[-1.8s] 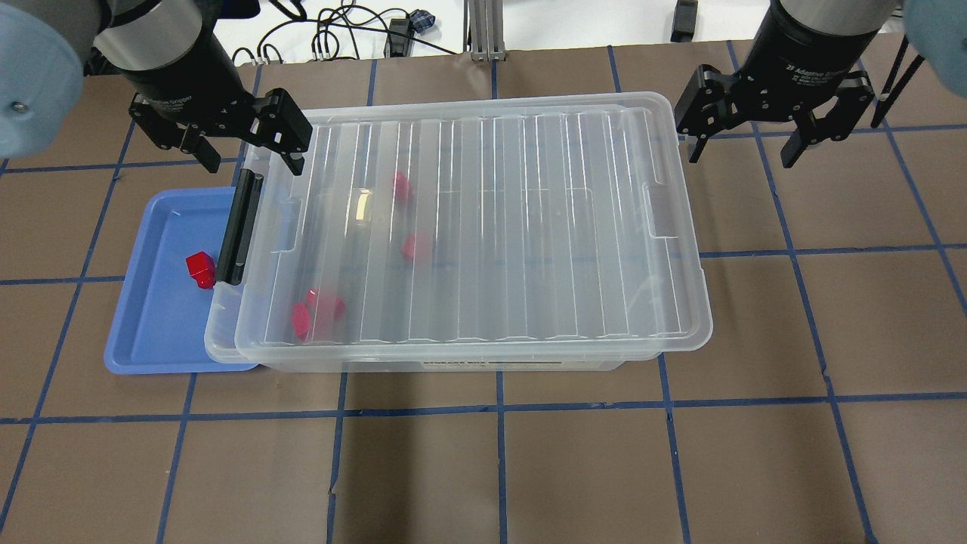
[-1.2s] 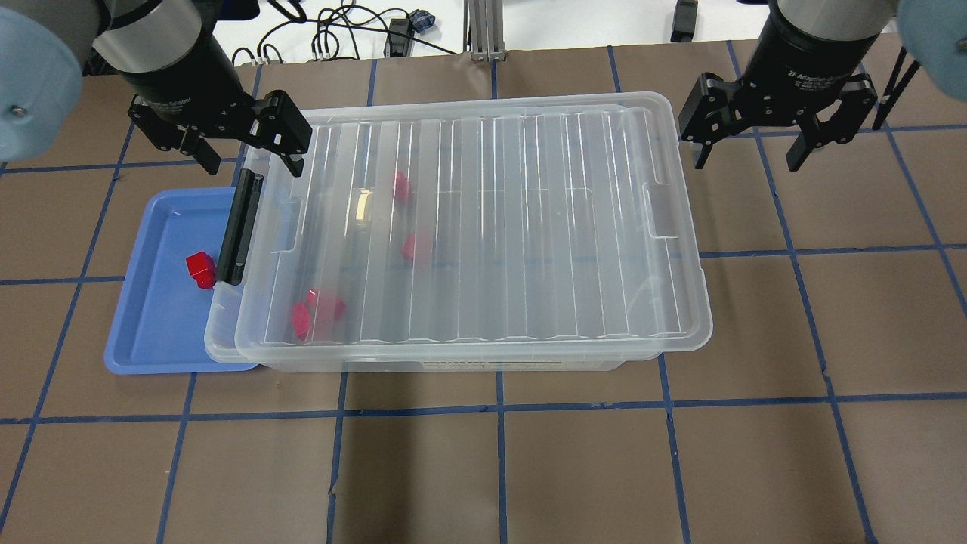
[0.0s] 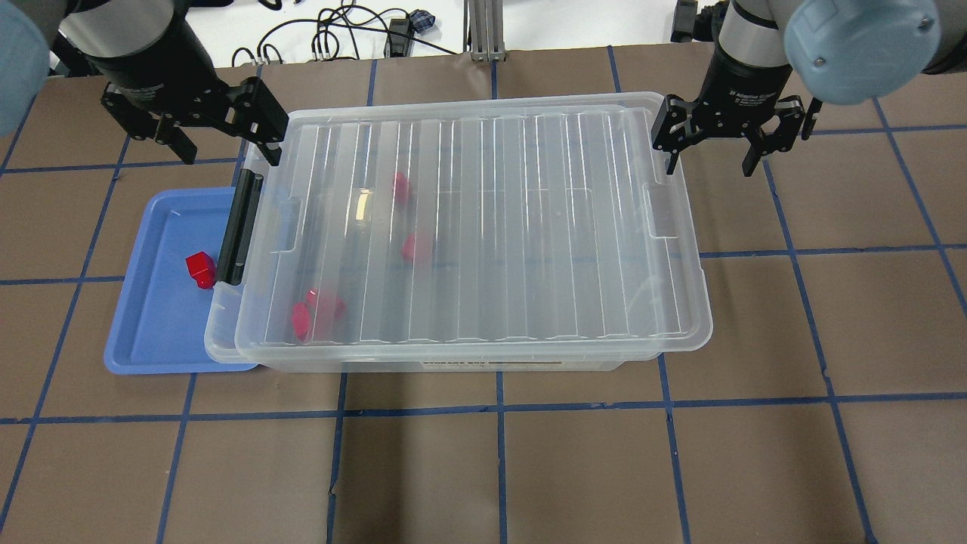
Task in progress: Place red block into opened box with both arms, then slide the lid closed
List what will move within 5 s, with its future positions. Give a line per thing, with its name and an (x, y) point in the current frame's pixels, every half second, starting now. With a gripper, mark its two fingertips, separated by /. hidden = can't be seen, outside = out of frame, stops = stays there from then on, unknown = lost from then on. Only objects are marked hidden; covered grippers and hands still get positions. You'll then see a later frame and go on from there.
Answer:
red block: (201, 270) (201, 270) (201, 270) (201, 270) (201, 270) (200, 271) (196, 274) (162, 232) (175, 185) (233, 184) (277, 206)
clear ribbed plastic lid: (473, 228) (473, 228) (491, 227) (512, 226) (544, 224) (586, 222) (599, 222) (608, 221) stops
robot's left gripper: (175, 158)/(253, 156) (108, 184)/(174, 163) (117, 235)/(172, 211) (139, 256)/(191, 232) (158, 273)/(207, 249) (170, 279)/(217, 259) (191, 279)/(211, 270) (160, 238)/(180, 230) (169, 191)/(192, 184) (266, 196)/(290, 191) (299, 218)/(321, 215)
robot's right gripper: (670, 171)/(739, 173) (663, 184)/(729, 186) (678, 185)/(743, 188) (702, 182)/(767, 186) (751, 180)/(818, 181) (777, 175)/(845, 171) (795, 175)/(864, 170) (802, 175)/(870, 170) (808, 174)/(877, 167) (810, 164)/(880, 157) (818, 144)/(891, 136)

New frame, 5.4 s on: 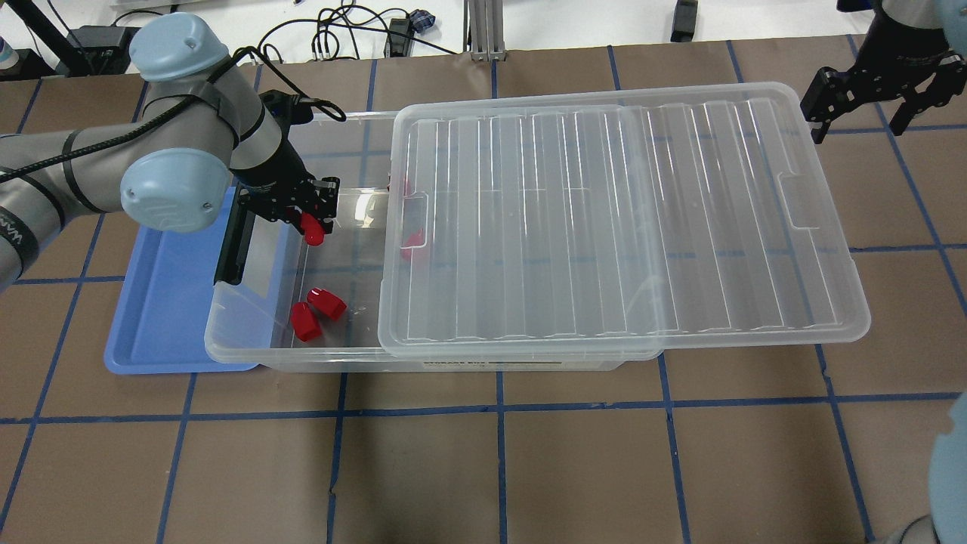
red block: (310, 227) (322, 246) (332, 260) (345, 261) stops
clear ribbed plastic lid: (615, 221) (615, 221) (615, 221) (615, 221) (615, 221) (615, 221) (615, 221) (615, 221) (612, 221) (592, 223) (559, 224)
robot's left gripper: (307, 229)/(328, 227) (319, 250)/(340, 248) (327, 259)/(346, 258) (315, 248)/(354, 246) (296, 219)/(350, 215) (259, 185)/(323, 179) (198, 153)/(275, 150) (190, 155)/(270, 151) stops
robot's right gripper: (819, 137)/(893, 130) (809, 137)/(880, 131) (802, 136)/(872, 133) (802, 141)/(871, 138) (803, 141)/(873, 138) (831, 144)/(902, 144) (843, 156)/(914, 158) (832, 181)/(901, 184) (825, 188)/(894, 191) (813, 185)/(881, 188) (779, 182)/(846, 185)

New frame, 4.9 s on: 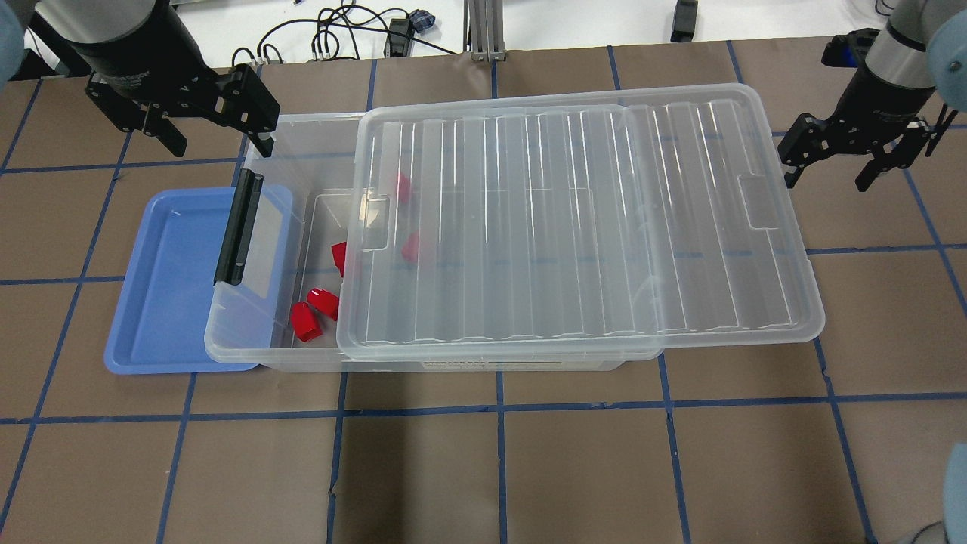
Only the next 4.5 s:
clear ribbed plastic lid: (571, 224) (528, 225) (487, 227) (472, 227) stops
robot's left gripper: (186, 149)/(266, 149) (185, 149)/(266, 149) (184, 148)/(265, 148) (183, 148)/(264, 147) (181, 149)/(263, 147) (182, 149)/(264, 147) (182, 148)/(263, 146) (180, 154)/(262, 152) (195, 159)/(274, 156) (220, 159)/(299, 157)
robot's right gripper: (793, 183)/(860, 186) (747, 182)/(814, 185) (700, 182)/(767, 187) (690, 182)/(757, 187) (710, 154)/(782, 159) (713, 152)/(794, 159) (688, 158)/(770, 168) (701, 160)/(785, 167) (704, 153)/(789, 161) (707, 154)/(793, 162)

